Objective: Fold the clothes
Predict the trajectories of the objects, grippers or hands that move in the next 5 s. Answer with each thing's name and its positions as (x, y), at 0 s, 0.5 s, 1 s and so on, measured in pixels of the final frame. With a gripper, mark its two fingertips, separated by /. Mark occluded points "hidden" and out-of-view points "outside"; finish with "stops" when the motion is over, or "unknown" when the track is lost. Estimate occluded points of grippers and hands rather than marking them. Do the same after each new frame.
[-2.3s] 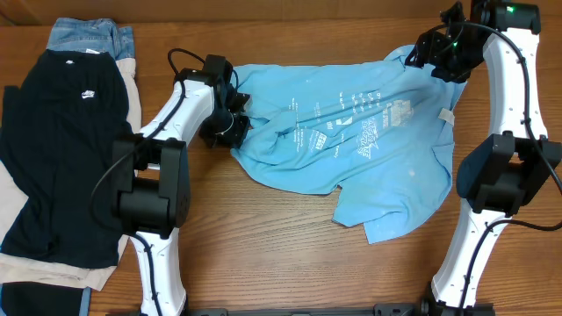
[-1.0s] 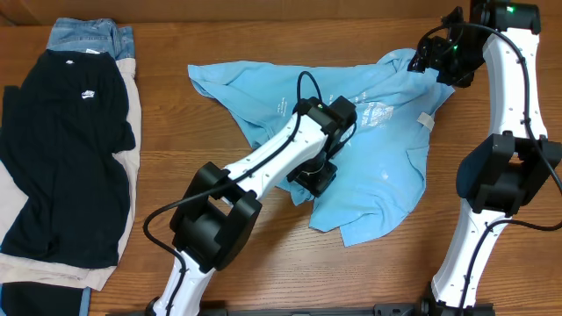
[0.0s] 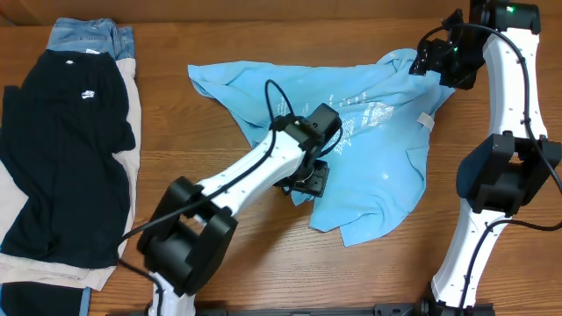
light blue t-shirt: (350, 133) (350, 133) (350, 133) (350, 133) (350, 133) (338, 137) (320, 144) (309, 153) stops
robot's left gripper: (289, 184)/(316, 189) (294, 188)/(315, 187) (288, 188)/(308, 184) (281, 175)/(298, 171) (288, 181)/(288, 181) (270, 160)/(270, 160) (212, 186)/(212, 185) (188, 233)/(220, 223) (197, 130)/(209, 126) (199, 109)/(199, 108) (197, 90)/(202, 89)
robot's right gripper: (410, 73)/(439, 82) (412, 76)/(443, 84) (412, 75)/(443, 84) (413, 75)/(445, 84) (414, 75)/(445, 84) (412, 82)/(444, 91) (387, 86)/(418, 93) (386, 82)/(419, 89) (390, 78)/(415, 83) (394, 67)/(394, 67) (370, 90)/(370, 90)

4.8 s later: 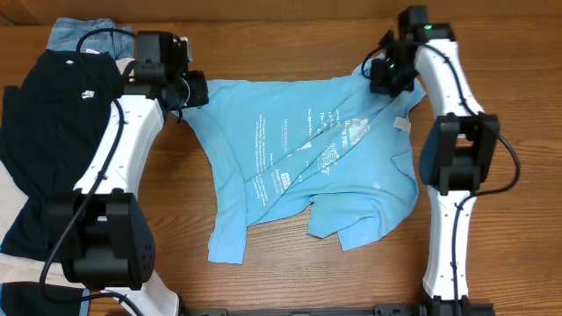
light blue t-shirt: (309, 153) (309, 153) (342, 140) (356, 135) (356, 135) (356, 135) (354, 134) (348, 133) (342, 133) stops
robot's left gripper: (198, 90)/(200, 90) (199, 88)/(213, 86) (210, 89)/(224, 88) (214, 62)/(226, 61) (238, 76)/(248, 75) (255, 81)/(256, 81) (228, 94)/(228, 94) (160, 95)/(196, 85) (210, 128)/(244, 125) (198, 123)/(248, 121) (247, 167)/(291, 170)
robot's right gripper: (371, 93)/(371, 93) (371, 84)/(371, 84) (420, 79)/(421, 80) (404, 76)/(423, 83) (415, 49)/(439, 55) (417, 52)/(441, 59) (417, 53)/(442, 60) (417, 56)/(442, 63) (416, 56)/(443, 63) (412, 57)/(442, 66) (411, 57)/(444, 66)

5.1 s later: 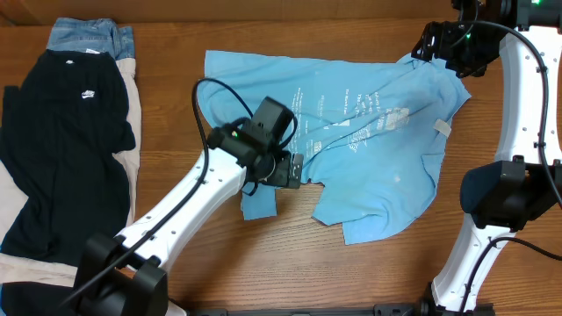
robot's left gripper: (252, 172)/(294, 175) (242, 196)/(281, 200) (239, 195)/(264, 194) (245, 199)/(251, 199) (227, 190)/(228, 189) (168, 187)/(184, 182) (171, 188)/(188, 183) (190, 206)/(204, 202) (209, 211)/(222, 209) (209, 219)/(221, 217) (198, 216)/(208, 214)
robot's right gripper: (412, 56)/(445, 66) (412, 55)/(446, 64) (410, 55)/(445, 64) (410, 56)/(445, 65) (410, 56)/(445, 65) (406, 70)/(442, 81) (433, 73)/(477, 91) (413, 191)/(451, 213) (393, 200)/(419, 219) stops

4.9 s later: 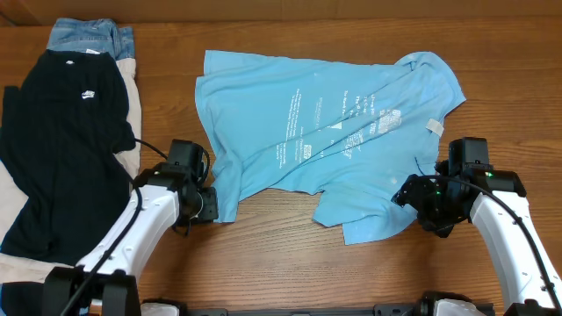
light blue t-shirt: (330, 134) (330, 134) (329, 133) (329, 133) (329, 133) (328, 133) (323, 129) (312, 129) (304, 129) (302, 133) (301, 133)
robot's left gripper: (197, 216)/(208, 214) (205, 216)/(205, 216) (189, 183)/(190, 183) (188, 174)/(188, 174) (188, 172)/(188, 172) (184, 173)/(184, 173) (133, 152)/(133, 152) (129, 168)/(130, 168) (127, 174)/(127, 174) (124, 188)/(125, 187) (127, 167)/(128, 167)
robot's right gripper: (392, 200)/(418, 220) (394, 202)/(420, 221) (395, 211)/(420, 230) (383, 229)/(402, 242) (383, 223)/(399, 235) (393, 235)/(393, 235) (418, 191)/(418, 192) (441, 190)/(442, 190) (449, 163)/(450, 163) (457, 168)/(457, 168) (459, 147)/(459, 147)

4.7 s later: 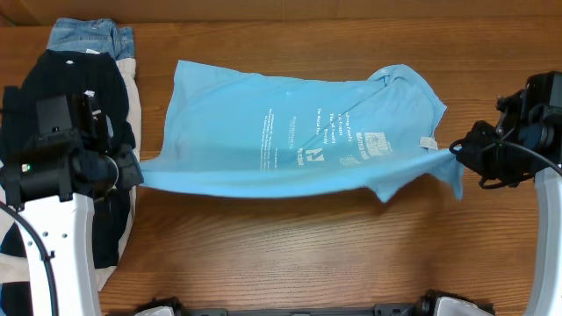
robot's left gripper: (123, 178)/(123, 178) (133, 163)/(133, 162) (140, 152)/(140, 152) (145, 148)/(156, 145) (133, 137)/(169, 125) (156, 47)/(194, 41) (181, 72)/(211, 68) (177, 72)/(208, 69) (178, 67)/(202, 66) (190, 74)/(191, 74) (185, 92)/(185, 92)
robot's right gripper: (460, 156)/(460, 156) (455, 140)/(456, 140) (439, 138)/(439, 138) (433, 141)/(433, 141) (430, 121)/(449, 130) (422, 67)/(454, 77) (412, 74)/(444, 82) (411, 78)/(444, 85) (411, 77)/(444, 84) (415, 69)/(443, 74) (404, 66)/(428, 70)

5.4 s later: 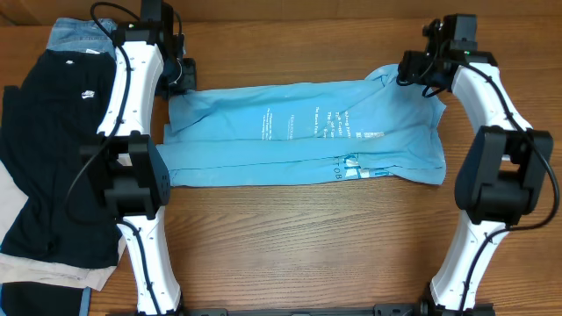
light blue t-shirt: (310, 133) (310, 133) (310, 133) (310, 133) (309, 128) (304, 131) (307, 137) (315, 143) stops
robot's left gripper: (183, 92)/(183, 92) (183, 92)/(183, 92) (183, 92)/(183, 92) (183, 90)/(183, 90) (182, 83)/(182, 83) (173, 85)/(173, 85) (176, 110)/(176, 110) (201, 151)/(202, 151) (187, 162)/(220, 160) (172, 107)/(216, 105) (158, 86)/(204, 83)
robot's right gripper: (398, 71)/(421, 74) (398, 80)/(416, 83) (397, 70)/(414, 72) (394, 77)/(399, 77) (408, 57)/(408, 57) (443, 79)/(443, 79) (451, 84)/(451, 84) (446, 111)/(446, 111) (447, 117)/(469, 128) (429, 119)/(453, 127) (429, 130)/(434, 131)

